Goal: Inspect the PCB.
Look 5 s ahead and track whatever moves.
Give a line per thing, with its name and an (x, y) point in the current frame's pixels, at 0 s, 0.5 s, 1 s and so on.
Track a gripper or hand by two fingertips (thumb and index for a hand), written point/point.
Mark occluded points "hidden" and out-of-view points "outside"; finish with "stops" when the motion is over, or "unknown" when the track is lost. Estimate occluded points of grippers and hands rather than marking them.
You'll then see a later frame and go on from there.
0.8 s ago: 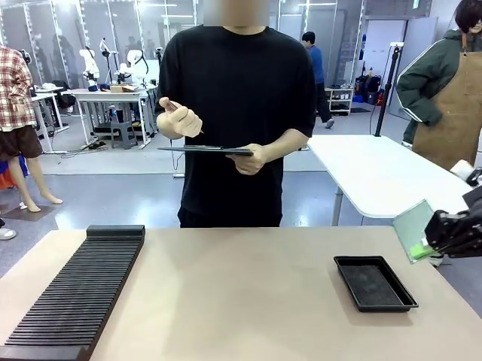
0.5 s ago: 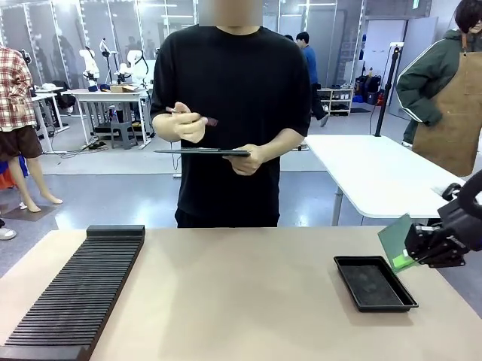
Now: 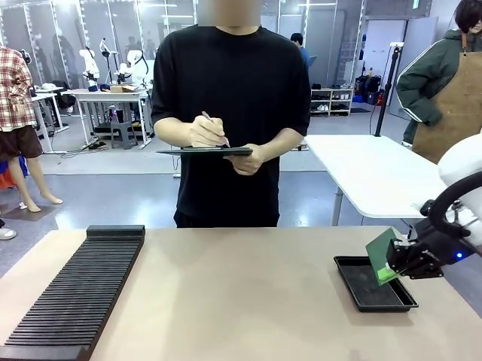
green circuit board: (386, 256) (376, 269) (375, 270) (371, 270) (368, 269) (368, 276) (368, 284) (368, 288) stops
hand on the left: (218, 123)/(224, 138) (220, 128)/(225, 143) (192, 131)/(196, 148) (215, 135)/(221, 150) (215, 135)/(220, 150) (222, 137)/(226, 151) (229, 138)/(233, 151) (235, 138)/(239, 152) (237, 140)/(241, 154) (228, 139)/(233, 153) (213, 134)/(219, 146)
hand on the right: (236, 148)/(224, 157) (236, 150)/(226, 158) (236, 151)/(226, 159) (238, 153)/(230, 162) (237, 153)/(230, 162) (240, 155)/(235, 165) (244, 156)/(241, 167) (249, 157)/(247, 169) (259, 157)/(256, 169) (261, 157)/(259, 171) (256, 158)/(254, 173)
robot's right gripper: (381, 278)/(380, 278) (373, 290)/(372, 289) (371, 291)/(370, 291) (368, 291)/(367, 291) (369, 288)/(362, 285) (387, 286)/(357, 275) (399, 280)/(368, 270) (401, 278)/(369, 267) (401, 278)/(369, 268) (401, 273)/(370, 261) (458, 211)/(426, 191)

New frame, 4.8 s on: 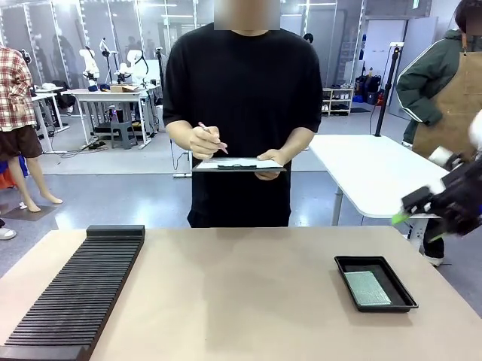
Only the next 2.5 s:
hand on the left: (216, 134)/(223, 146) (208, 134)/(214, 145) (199, 133)/(205, 144) (195, 132)/(201, 143) (210, 128)/(216, 138) (215, 125)/(221, 135)
hand on the right: (258, 158)/(255, 173) (254, 158)/(253, 174) (250, 158)/(251, 175) (249, 158)/(250, 174) (259, 156)/(255, 167) (261, 153)/(252, 161)
robot's right gripper: (425, 238)/(394, 222) outside/(468, 166) outside outside stops

